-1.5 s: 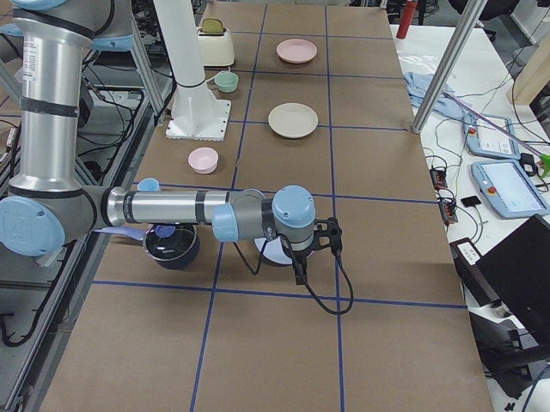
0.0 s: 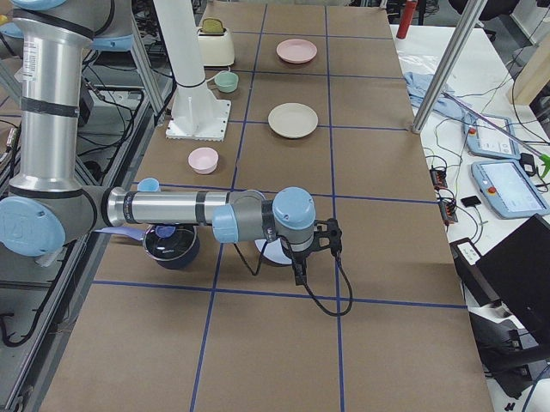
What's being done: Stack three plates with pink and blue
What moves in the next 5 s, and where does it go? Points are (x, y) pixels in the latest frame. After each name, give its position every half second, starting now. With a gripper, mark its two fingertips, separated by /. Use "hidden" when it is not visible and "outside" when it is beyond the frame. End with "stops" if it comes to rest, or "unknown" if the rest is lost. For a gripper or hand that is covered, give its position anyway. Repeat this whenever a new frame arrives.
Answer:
robot's left gripper: outside outside outside/(294, 5) (300, 12)/(296, 17) (299, 22)/(295, 27) (297, 32)/(294, 36) (293, 37)/(291, 41) (292, 41)/(290, 45) (291, 43)/(289, 46) (290, 46)/(290, 46) (294, 45)/(294, 46)
robot's right gripper: (297, 247)/(301, 277) (299, 243)/(302, 273) (296, 244)/(300, 274) (296, 244)/(299, 274) (296, 243)/(299, 273) (296, 242)/(300, 272) (296, 241)/(300, 271) (296, 241)/(300, 270) (296, 240)/(300, 269) (297, 239)/(301, 268) (305, 234)/(311, 263)

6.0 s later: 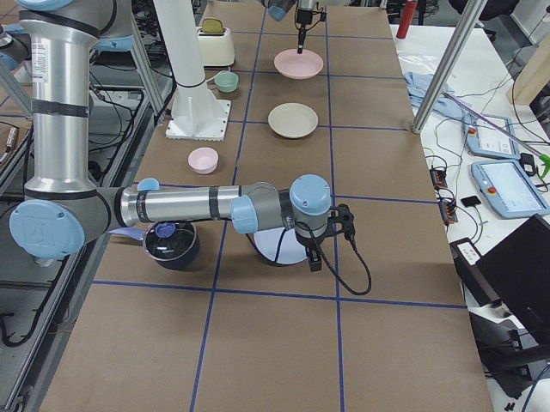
pink plate: (298, 64) (298, 89) (297, 108) (295, 112) (294, 117) stops
robot's left gripper: (294, 66)/(294, 66) (294, 88)/(294, 89) (294, 100)/(294, 100) (291, 102)/(291, 102) (291, 102)/(291, 103) (293, 95)/(294, 97) (300, 73)/(300, 75) (304, 63)/(304, 65) stops
robot's right gripper: (308, 235)/(313, 264) (310, 232)/(314, 260) (309, 231)/(313, 260) (309, 232)/(312, 261) (309, 233)/(312, 262) (307, 231)/(310, 260) (303, 222)/(300, 248) (290, 237)/(286, 261) (285, 249)/(282, 274) (282, 252)/(279, 277) (282, 256)/(279, 275)

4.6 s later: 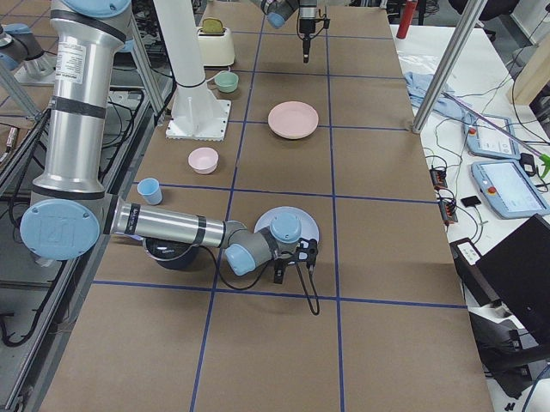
light blue plate: (286, 235) (286, 235) (291, 216) (297, 194) (302, 173) (297, 128) (293, 111) (291, 112) (291, 114) (292, 116) (293, 118)
robot's left gripper: (304, 63)/(303, 65) (304, 63)/(304, 65) (304, 62)/(303, 64) (303, 62)/(303, 64) (303, 59)/(301, 62) (304, 53)/(302, 56) stops
robot's right gripper: (282, 253)/(278, 278) (282, 258)/(280, 271) (284, 256)/(284, 258) (293, 221)/(293, 223) (301, 165)/(301, 166) (291, 131)/(290, 131) (281, 127)/(281, 128) (281, 127)/(281, 128) (283, 127)/(282, 127) (284, 127)/(284, 128) (290, 121)/(285, 134)

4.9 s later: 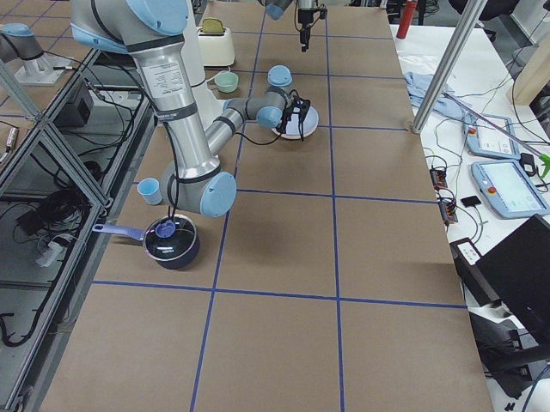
robot's left gripper: (304, 51)/(301, 54) (305, 47)/(302, 50) (311, 26)/(306, 30) (316, 1)/(311, 6) outside outside stops
robot's right gripper: (288, 122)/(284, 133) (301, 133)/(293, 150) (303, 178)/(299, 200) (302, 227)/(304, 254) (302, 242)/(305, 271) (306, 245)/(309, 274) (310, 246)/(312, 275) stops

